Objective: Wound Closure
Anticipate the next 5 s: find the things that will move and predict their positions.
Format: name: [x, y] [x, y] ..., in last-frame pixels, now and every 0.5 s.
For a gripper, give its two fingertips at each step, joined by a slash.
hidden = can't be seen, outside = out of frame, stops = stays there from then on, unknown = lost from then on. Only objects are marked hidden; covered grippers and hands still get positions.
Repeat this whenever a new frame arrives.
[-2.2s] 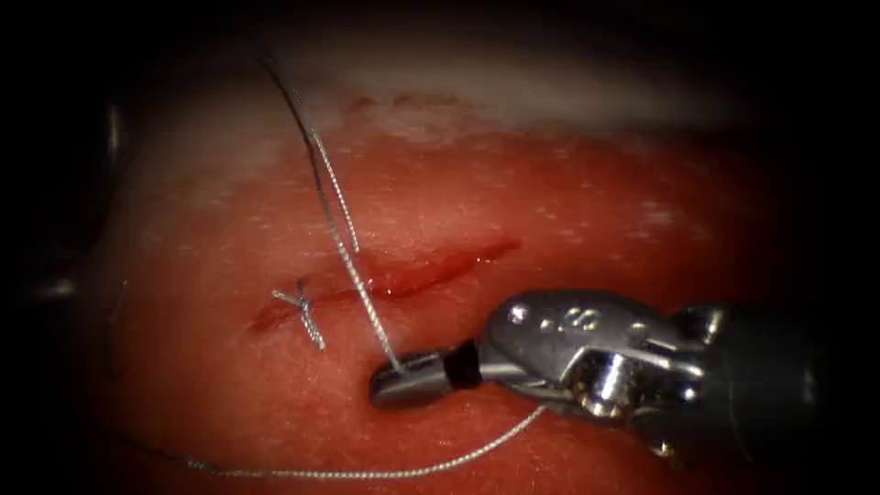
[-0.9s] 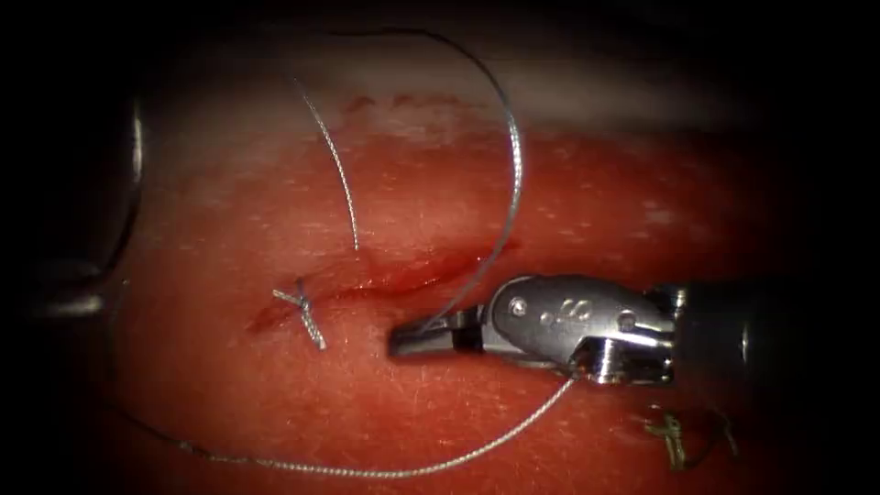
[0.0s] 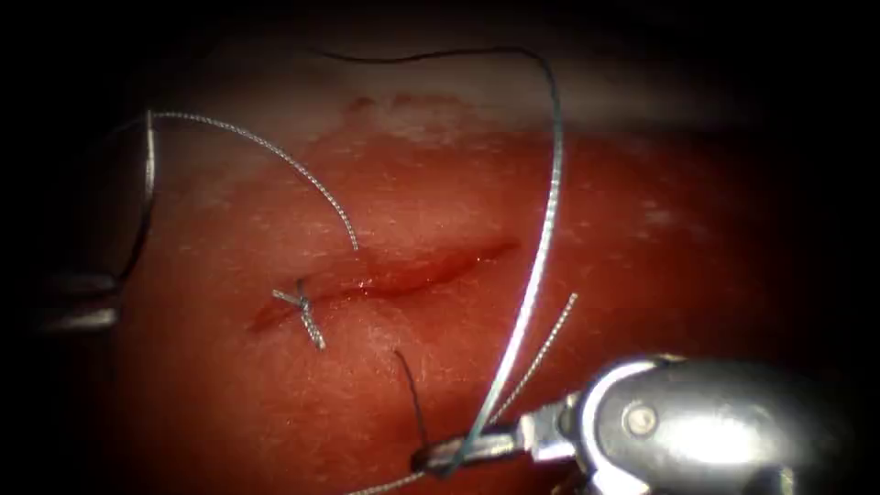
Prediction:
curved suture needle: [143, 199] [150, 202] [154, 203] [156, 205] [158, 207] stops
braided suture thread: [413, 227] [419, 227] [392, 220] [397, 225] [395, 223] [375, 208] [385, 199] [425, 203] [472, 211] [437, 164] [459, 168]
left gripper: [117, 282]/[117, 318] [125, 286]/[124, 320] [131, 287]/[128, 323] [132, 289]/[130, 325] [134, 292]/[132, 327] [137, 293]/[135, 327] stops
right gripper: [414, 458]/[419, 467] [395, 304]/[414, 397] [404, 342]/[407, 357] [420, 436]/[425, 447] [406, 368]/[419, 424] [393, 331]/[402, 374] [415, 438]/[419, 444] [428, 444]/[435, 465] [410, 318]/[422, 392] [388, 340]/[392, 369] [383, 434]/[386, 453]

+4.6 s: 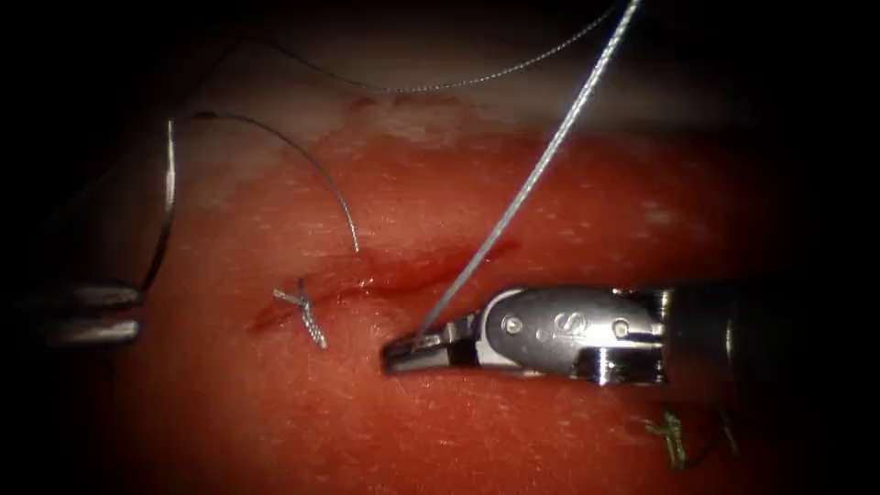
braided suture thread: [426, 151] [467, 172] [491, 204] [474, 193] [480, 194] [503, 204] [507, 224] [512, 245] [517, 259] [525, 247] [532, 246]
right gripper: [384, 352]/[385, 367] [382, 455]/[386, 474] [424, 476]/[435, 493] [409, 383]/[447, 478] [388, 331]/[407, 403] [378, 365]/[383, 387] [386, 355]/[398, 403] [393, 345]/[413, 419] [398, 344]/[422, 430] [397, 382]/[408, 423] [394, 393]/[412, 442]

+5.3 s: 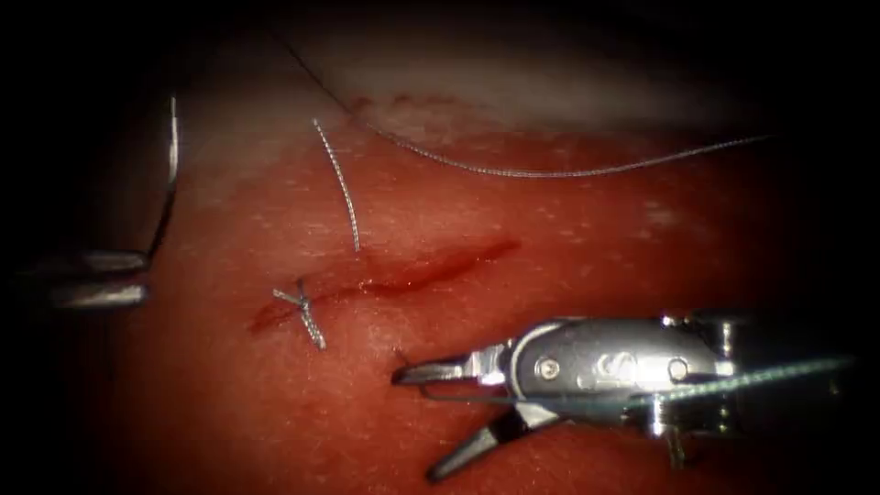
curved suture needle: [169, 182] [205, 146] [206, 209] [202, 215] stops
braided suture thread: [536, 254] [536, 247] [523, 227] [513, 217] [509, 213] [509, 206] [509, 195] [509, 187] [509, 186] [504, 181] [497, 174]
left gripper: [149, 260]/[149, 294] [209, 199]/[209, 221] [176, 188]/[179, 247] [251, 167]/[267, 217] [303, 175]/[329, 211] [323, 260]/[351, 301] [332, 385]/[357, 444] [329, 400]/[349, 461] [329, 404]/[345, 452] [333, 409]/[348, 455] [337, 413]/[352, 459]
right gripper: [392, 377]/[429, 477] [395, 375]/[432, 476] [403, 371]/[440, 472] [457, 333]/[482, 433] [497, 302]/[514, 402] [468, 246]/[467, 330] [398, 169]/[374, 226] [356, 158]/[328, 207] [323, 177]/[315, 194] [313, 148]/[310, 157] [308, 105]/[306, 115]

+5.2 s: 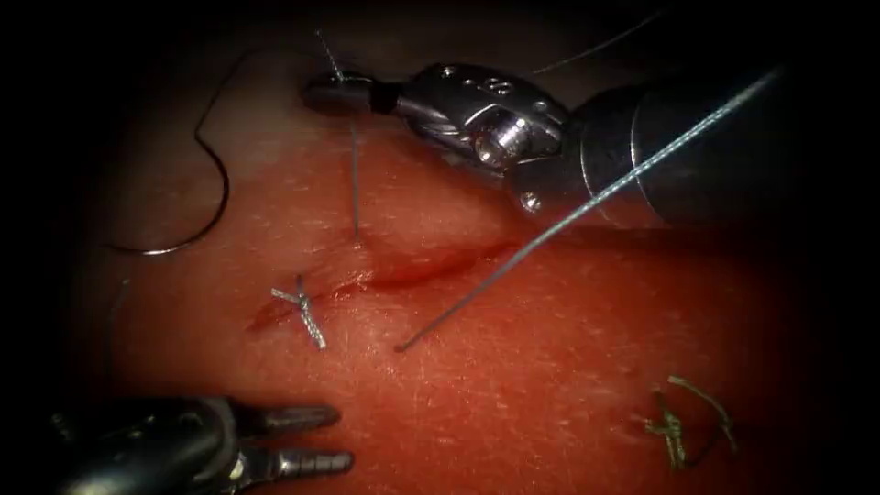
braided suture thread: [495, 172] [498, 175] [502, 179] [502, 179] [502, 179] [502, 176] [410, 158] [386, 160] stops
left gripper: [338, 415]/[353, 461] [445, 354]/[470, 426] [551, 293]/[587, 392] [743, 231]/[777, 320] [715, 227]/[745, 307] [692, 268]/[700, 290] [422, 198]/[428, 212] [361, 187]/[367, 199] [375, 189]/[380, 200] [371, 187]/[376, 198] [368, 184]/[372, 196]
right gripper: [307, 88]/[304, 98] [391, 126]/[378, 163] [476, 165]/[452, 228] [463, 172]/[440, 237] [457, 176]/[433, 245] [448, 182]/[428, 253] [443, 191]/[425, 264] [382, 223]/[368, 301] [306, 235]/[291, 310] [302, 243]/[296, 325] [308, 241]/[302, 322]

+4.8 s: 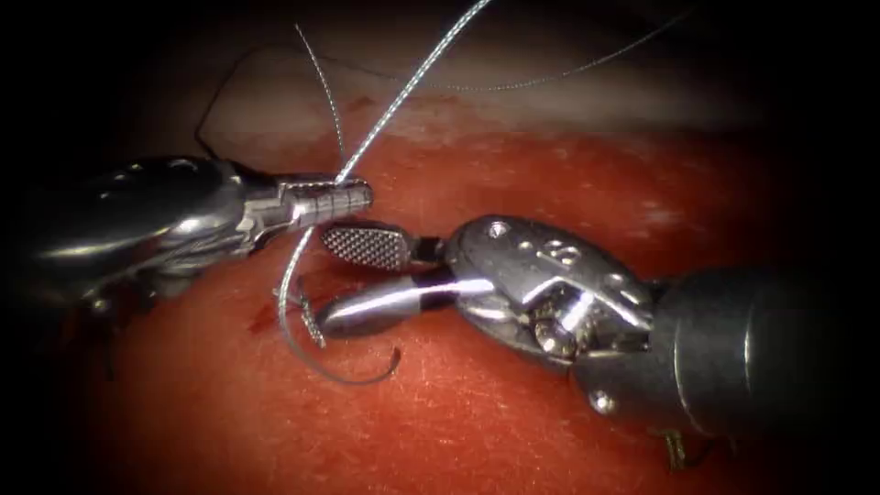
braided suture thread: [389, 162] [389, 162] [389, 162] [399, 167] [427, 182] [422, 186] [414, 186] [410, 186] [381, 190] [345, 195] [317, 203]
left gripper: [367, 184]/[371, 197] [369, 183]/[374, 195] [369, 182]/[374, 194] [372, 135]/[395, 165] [392, 69]/[427, 119] [478, 65]/[507, 138] [531, 44]/[564, 127] [560, 39]/[595, 118] outside outside outside
right gripper: [323, 239]/[318, 323] [285, 245]/[278, 320] [264, 287]/[259, 311] [276, 308]/[273, 321] [304, 367]/[302, 379] [293, 376]/[290, 389] [278, 373]/[275, 386] [267, 375]/[265, 387] [292, 381]/[290, 394] [325, 389]/[324, 401] [341, 384]/[339, 397]

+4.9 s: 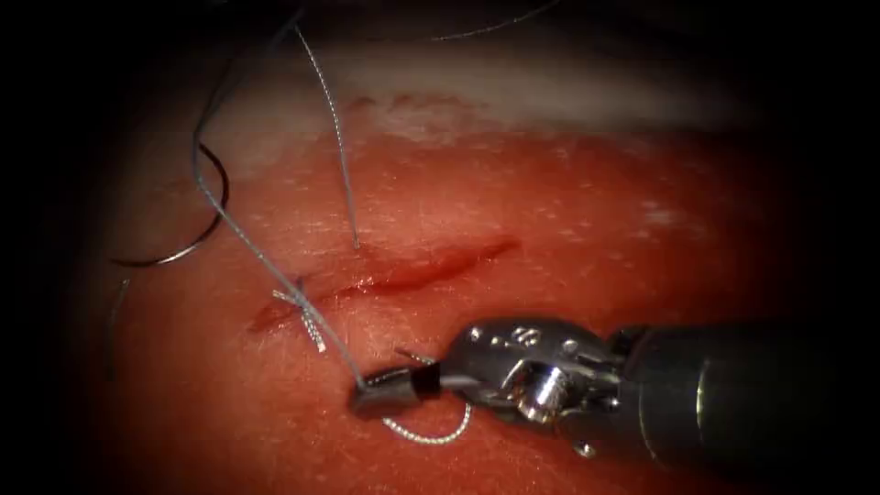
braided suture thread: [316, 199] [322, 218] [327, 236] [325, 246] [314, 242] [323, 236] [360, 217] [388, 199] [413, 188] [423, 186] [415, 190]
left gripper: outside outside outside [451, 16]/[458, 30] [427, 43]/[434, 56] [398, 66]/[404, 78] [361, 92]/[367, 105] [341, 135]/[346, 148] [367, 215]/[374, 231] [420, 237]/[427, 256] [454, 167]/[461, 184]
right gripper: [352, 395]/[351, 407] [296, 344]/[294, 356] [241, 293]/[237, 305] [191, 266]/[187, 278] [151, 274]/[147, 287] [143, 244]/[150, 307] [208, 183]/[218, 275] [313, 129]/[319, 207] [384, 108]/[379, 174] [346, 150]/[334, 217] [300, 204]/[286, 276]

